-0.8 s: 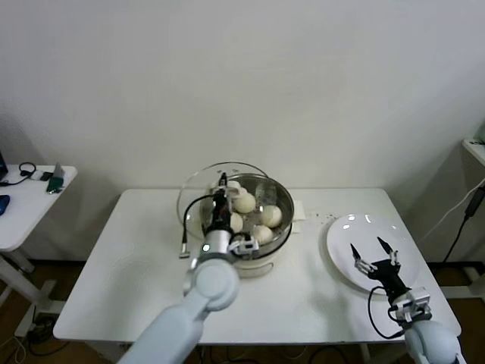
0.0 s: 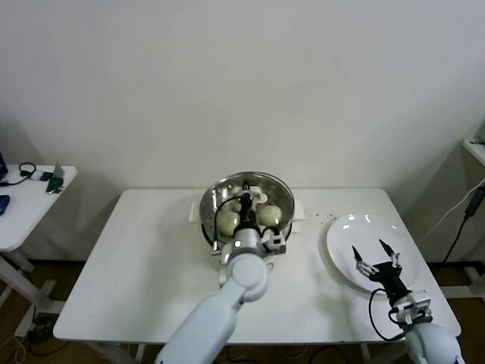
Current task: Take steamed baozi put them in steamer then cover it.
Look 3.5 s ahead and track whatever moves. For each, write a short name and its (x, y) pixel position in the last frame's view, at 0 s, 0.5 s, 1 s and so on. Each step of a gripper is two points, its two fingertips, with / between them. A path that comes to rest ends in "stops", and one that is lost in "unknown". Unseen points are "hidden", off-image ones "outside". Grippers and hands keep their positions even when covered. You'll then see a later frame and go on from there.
robot's left gripper: (246, 178)/(247, 180) (249, 181)/(249, 183) (249, 181)/(249, 183) (248, 182)/(248, 184) (245, 177)/(247, 190) (234, 173)/(241, 195) (181, 183)/(201, 204) (134, 209)/(168, 220)

